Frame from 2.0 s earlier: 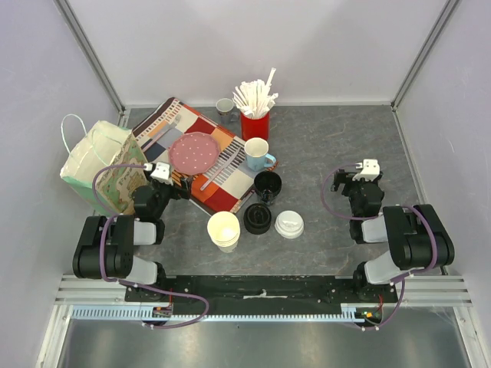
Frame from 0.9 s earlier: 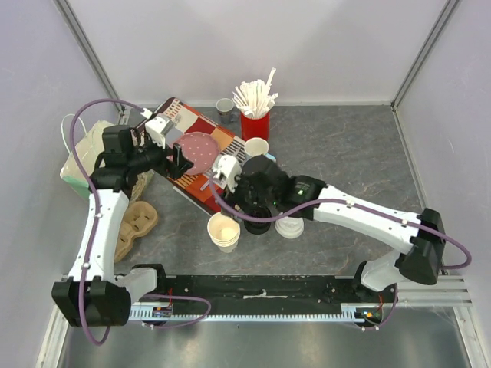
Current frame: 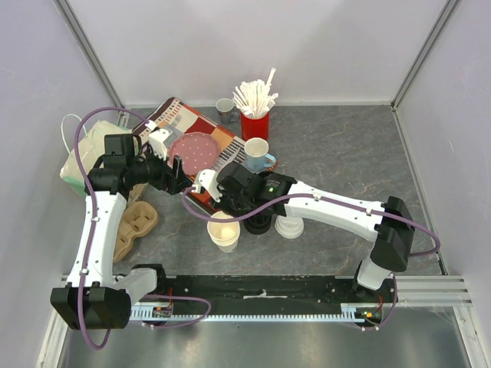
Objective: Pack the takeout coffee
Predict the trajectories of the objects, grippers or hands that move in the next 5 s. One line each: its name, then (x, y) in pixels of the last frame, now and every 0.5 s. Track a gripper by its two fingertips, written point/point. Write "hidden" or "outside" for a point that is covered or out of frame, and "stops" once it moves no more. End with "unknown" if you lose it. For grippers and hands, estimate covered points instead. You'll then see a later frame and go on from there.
white paper cup: (223, 230) (220, 228) (219, 221) (223, 216) (228, 223) (228, 223) (228, 223) (226, 212) (227, 198) (296, 165) (330, 154)
stack of white paper cups: (224, 233) (222, 229) (222, 225) (225, 222) (228, 228) (229, 228) (229, 228) (227, 225) (223, 227) stops
robot's left gripper: (175, 173)/(191, 182) (175, 173)/(191, 182) (183, 177)/(196, 186) (194, 187)/(205, 197) (198, 190)/(207, 203) (201, 197)/(209, 212) (204, 203)/(209, 223) (205, 205)/(209, 226) (204, 200)/(208, 222) (202, 196)/(208, 217) (196, 187)/(207, 204)
robot's right gripper: (226, 212)/(227, 209) (222, 211)/(222, 211) (227, 200)/(227, 200) (224, 205)/(230, 194) (225, 210)/(232, 196) (229, 210)/(230, 207) (231, 208)/(231, 208) (228, 204)/(228, 204) (228, 182)/(228, 182) (306, 128)/(306, 128) (350, 164)/(350, 164)

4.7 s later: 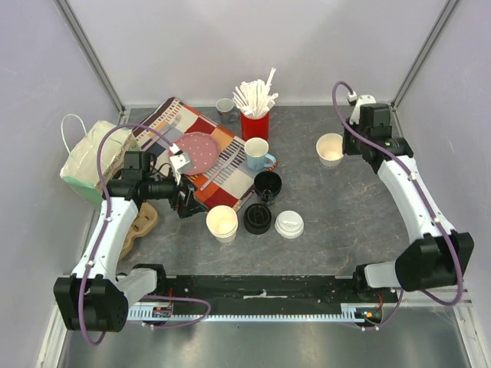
white paper cup: (330, 149) (330, 158) (331, 167) stops
robot's left gripper: (197, 189)/(207, 207) (195, 187)/(206, 204) (195, 187)/(206, 204) (195, 186)/(206, 202) (194, 183)/(206, 198) (194, 182)/(206, 197) (194, 182)/(206, 197) (194, 182)/(206, 197) (195, 182)/(207, 197) (198, 182)/(209, 197) (208, 181)/(218, 197)
robot's right gripper: (344, 144)/(344, 144) (347, 164)/(347, 164) (343, 165)/(347, 166) (318, 150)/(333, 148) (271, 176)/(278, 169) (271, 174)/(272, 174) (272, 176)/(272, 176) (271, 174)/(271, 174) (271, 168)/(271, 168) (269, 170)/(271, 169) (266, 174)/(269, 171)

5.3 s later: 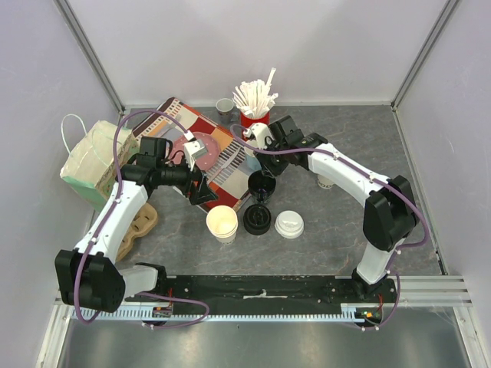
black paper cup: (262, 186) (263, 184) (259, 185) (256, 186) (256, 186) (257, 185) (258, 176) (270, 159) (305, 154) (302, 167) (298, 181)
robot's left gripper: (208, 180)/(218, 196) (207, 179)/(217, 196) (207, 180)/(217, 196) (207, 180)/(217, 196) (207, 180)/(217, 196) (215, 177)/(224, 190) (224, 172)/(232, 185) (220, 168)/(230, 183) (215, 166)/(226, 182) stops
robot's right gripper: (264, 173)/(266, 171) (263, 175)/(266, 171) (259, 173)/(264, 165) (261, 172)/(262, 171) (261, 173)/(261, 173) (262, 171)/(262, 171) (265, 164)/(265, 164) (270, 149)/(270, 149) (318, 151)/(318, 151) (310, 174)/(310, 174) (310, 174)/(310, 174)

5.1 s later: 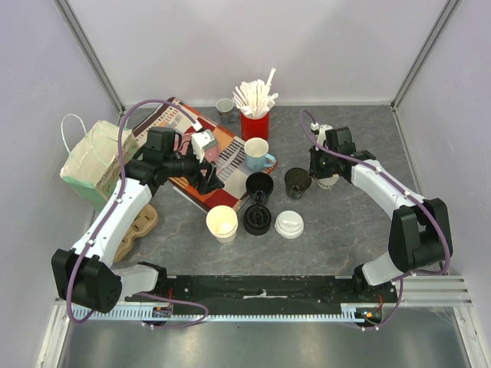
black cup lid: (258, 218) (258, 218) (258, 218) (258, 218) (257, 217) (257, 217) (256, 215) (260, 206) (285, 177) (325, 157) (332, 160)
robot's right gripper: (309, 174)/(310, 174) (298, 176)/(309, 171) (267, 231)/(268, 217) (262, 234)/(260, 222) (260, 229)/(258, 219) (259, 225)/(258, 222) (258, 223)/(258, 223) (259, 217)/(259, 217) (283, 184)/(283, 184) (324, 157)/(324, 157) (324, 159)/(324, 159)

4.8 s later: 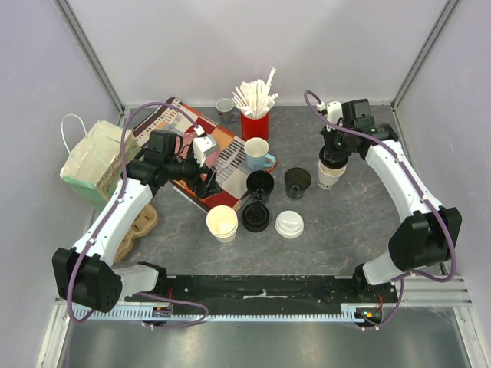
robot's left gripper: (211, 172)/(222, 189) (211, 172)/(222, 190) (211, 172)/(222, 190) (211, 172)/(222, 190) (211, 172)/(222, 190) (211, 172)/(222, 190) (220, 154)/(230, 172) (283, 132)/(293, 146) (309, 151)/(321, 157) (314, 153)/(325, 158) (316, 156)/(326, 160)
robot's right gripper: (326, 156)/(326, 156) (323, 165)/(323, 165) (324, 166)/(324, 166) (323, 166)/(325, 165) (322, 168)/(327, 166) (318, 168)/(329, 163) (321, 161)/(333, 157) (357, 149)/(370, 152) (346, 155)/(356, 159) (341, 157)/(349, 160) (337, 160)/(344, 162)

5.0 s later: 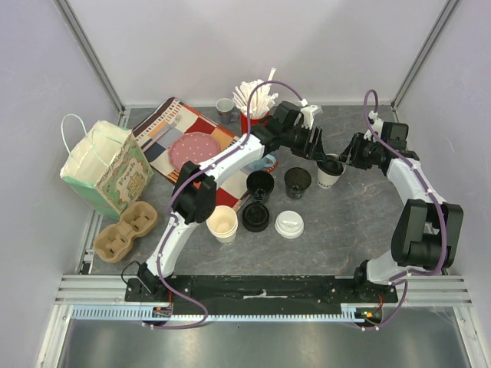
black cup lid: (330, 166) (328, 174) (311, 208) (311, 209) (311, 209) (313, 207) (317, 205) (320, 190) (313, 183) (308, 179) (292, 166)
robot's left gripper: (316, 156)/(326, 160) (317, 156)/(327, 160) (319, 154)/(329, 158) (308, 140)/(317, 145) (298, 136)/(307, 142) (297, 138)/(307, 144) (299, 141)/(308, 147) (301, 149)/(309, 157) (302, 161)/(308, 170) (304, 173)/(304, 174) (296, 162)/(296, 165)
robot's right gripper: (337, 160)/(344, 162) (340, 155)/(346, 157) (332, 156)/(342, 158) (336, 168)/(348, 168) (320, 204)/(333, 207) (320, 207)/(327, 209) (325, 208)/(327, 208) (330, 189)/(332, 189) (321, 177)/(323, 176) (316, 172)/(318, 171) (312, 167)/(332, 152)

